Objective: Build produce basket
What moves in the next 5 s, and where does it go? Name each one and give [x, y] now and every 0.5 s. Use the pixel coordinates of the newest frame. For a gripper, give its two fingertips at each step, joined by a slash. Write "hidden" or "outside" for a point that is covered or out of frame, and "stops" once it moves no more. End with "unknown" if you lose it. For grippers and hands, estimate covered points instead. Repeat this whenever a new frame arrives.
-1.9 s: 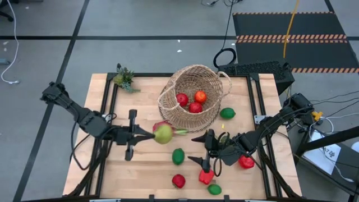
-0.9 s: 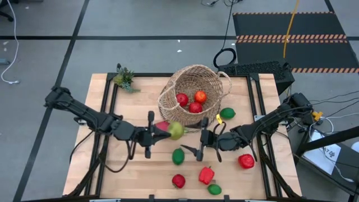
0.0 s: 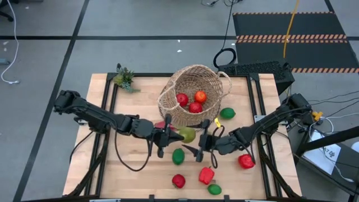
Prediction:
green pear: [187, 135] [188, 136] [188, 135] [189, 131] [191, 110] [194, 88] [194, 85] [193, 86] stops
robot's left gripper: [183, 139]/[183, 139] [185, 140]/[185, 140] [185, 140]/[185, 140] [182, 128]/[181, 141] [163, 113]/[163, 123] [161, 116]/[161, 125] stops
robot's right gripper: [182, 144]/[186, 126] [182, 141]/[185, 129] [182, 140]/[184, 131] [182, 139]/[184, 130] [178, 116]/[182, 108] [188, 83]/[194, 76] [187, 81]/[193, 75] [188, 84]/[194, 79] [188, 84]/[193, 79] [190, 84]/[195, 79] [190, 85]/[197, 79]

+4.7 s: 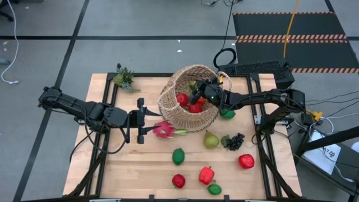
green pear: [193, 88] [189, 85] [185, 83] [182, 81] stops
robot's left gripper: [161, 116]/[161, 126] [161, 116]/[161, 126] [162, 116]/[162, 126] [165, 118]/[165, 128] [169, 122]/[169, 131] [176, 134]/[174, 143] [172, 148]/[168, 156] [167, 171]/[162, 179] [167, 176]/[163, 184] stops
robot's right gripper: [190, 85]/[196, 80] [189, 85]/[196, 78] [187, 99]/[193, 89] [193, 134]/[197, 122] [198, 139]/[202, 128] [199, 145]/[202, 134] [194, 152]/[196, 140] [187, 166]/[189, 154] [194, 178]/[196, 166] [215, 172]/[221, 163] [235, 167]/[246, 162]

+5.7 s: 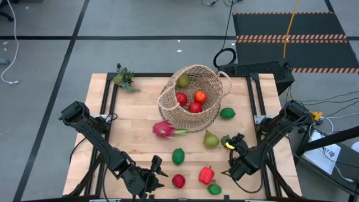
large red apple: hidden hidden [223, 154] [217, 151] [206, 146] [198, 142] stops
robot's left gripper: [168, 177]/[164, 185] [168, 177]/[164, 185] [168, 177]/[164, 185] [168, 177]/[164, 185] [166, 162]/[164, 172] [155, 139]/[153, 151] [154, 142]/[151, 153] stops
robot's right gripper: [241, 162]/[256, 156] [239, 162]/[253, 156] [226, 158]/[238, 152] [205, 157]/[213, 146] [194, 153]/[200, 136] [193, 151]/[199, 132] [193, 151]/[199, 133] [193, 149]/[199, 134] stops

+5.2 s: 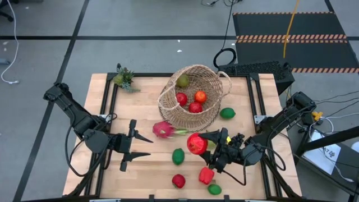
large red apple: [197, 144] [197, 144] [197, 143] [197, 143] [197, 143] [197, 141] [197, 128] [195, 112] [191, 87] stops
robot's right gripper: [194, 149]/[198, 134] [193, 152]/[199, 132] [193, 152]/[199, 133] [193, 151]/[198, 134] [193, 151]/[198, 134] [193, 151]/[198, 133] [192, 146]/[199, 127] [184, 112]/[196, 99] [183, 86]/[195, 77] [183, 86]/[195, 79] [183, 90]/[195, 83]

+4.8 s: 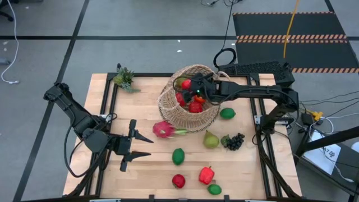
green pear: [182, 81] [182, 81] [182, 81] [182, 81] [182, 81] [183, 80] [184, 79] [184, 79] [178, 85] [172, 90] [172, 90]
large red apple: [188, 85] [188, 88] [188, 90] [189, 89] [190, 88] [190, 89] [188, 89] [187, 94] [182, 102] [173, 111] [171, 115]
wicker basket: [192, 98] [192, 98] [192, 98] [192, 98] [192, 98] [192, 98] [193, 97] [193, 97] [188, 101] [182, 106] [181, 105]
pink dragon fruit: [167, 130] [167, 130] [167, 130] [167, 130] [167, 130] [167, 130] [167, 130] [167, 130] [164, 133] [161, 136] [160, 138]
small red apple: [181, 99] [181, 99] [181, 99] [181, 99] [181, 99] [183, 98] [185, 98] [183, 98] [174, 99] [165, 103] [165, 104]
red pomegranate: [195, 108] [195, 108] [195, 108] [195, 108] [195, 108] [196, 107] [196, 105] [196, 105] [192, 110] [186, 117] [186, 117]
orange-red tomato: [200, 97] [200, 97] [200, 97] [200, 97] [200, 98] [201, 98] [201, 97] [201, 98] [198, 101] [193, 104] [192, 102]
robot's left gripper: [154, 143]/[151, 154] [154, 143]/[151, 154] [154, 143]/[151, 154] [155, 136]/[154, 147] [171, 104]/[172, 112] [178, 92]/[179, 96] [187, 90]/[187, 91] [184, 88]/[185, 89] [180, 93]/[180, 93] [177, 96]/[177, 98] [180, 89]/[181, 96]
robot's right gripper: [183, 88]/[195, 81] [182, 91]/[194, 84] [182, 93]/[193, 84] [185, 94]/[193, 82] [188, 96]/[191, 81] [188, 94]/[192, 79] [187, 96]/[190, 80] [186, 96]/[190, 80] [190, 99]/[194, 83] [193, 111]/[197, 95] [192, 120]/[194, 104]

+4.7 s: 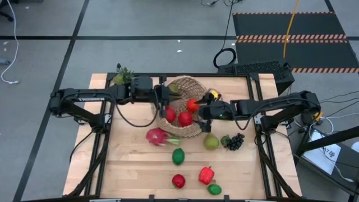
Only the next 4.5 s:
large red apple: [169, 114] [172, 115] [173, 115] [173, 115] [174, 115] [174, 114] [174, 114] [173, 112] [173, 109] [172, 107]
small red apple: [164, 105] [165, 103] [165, 102] [164, 102] [165, 103] [165, 104] [165, 103] [166, 100] [167, 98] [167, 95]
robot's left gripper: [181, 96]/[181, 98] [175, 87]/[177, 96] [158, 98]/[160, 107] [151, 123]/[152, 127] [157, 124]/[157, 125] [150, 143]/[149, 145] [161, 125]/[161, 126] [160, 107]/[160, 108] [153, 116]/[153, 117] [151, 136]/[151, 137]
robot's right gripper: [192, 119]/[194, 103] [193, 114]/[196, 98] [197, 109]/[203, 93] [200, 125]/[204, 106] [203, 133]/[207, 114] [204, 135]/[207, 115] [204, 132]/[208, 113] [204, 131]/[208, 111] [203, 131]/[208, 112] [199, 135]/[204, 116]

